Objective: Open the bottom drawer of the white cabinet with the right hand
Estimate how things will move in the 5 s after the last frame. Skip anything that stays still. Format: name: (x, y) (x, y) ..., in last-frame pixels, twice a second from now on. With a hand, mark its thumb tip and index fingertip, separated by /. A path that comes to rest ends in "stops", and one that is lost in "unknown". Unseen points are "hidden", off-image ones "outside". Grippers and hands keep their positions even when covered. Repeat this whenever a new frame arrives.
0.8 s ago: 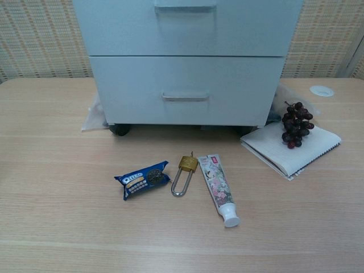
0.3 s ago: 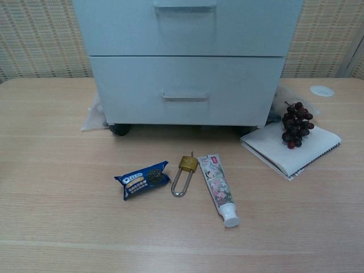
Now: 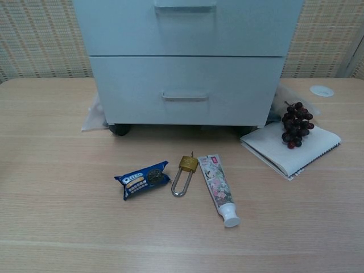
white cabinet drawer with handle: (187, 90) (187, 90) (187, 90) (187, 90) (187, 90) (187, 92) (186, 100) (186, 107) (185, 115) (185, 123) (185, 125)
right five-fingered robot hand: outside (288, 102)/(255, 65) (256, 107)/(226, 76) (225, 113)/(198, 88) (215, 116)/(190, 94) (214, 122)/(189, 98) (213, 134)/(185, 110) (212, 148)/(181, 123) (212, 163)/(176, 137) (214, 180)/(171, 152) (255, 116)/(205, 80)

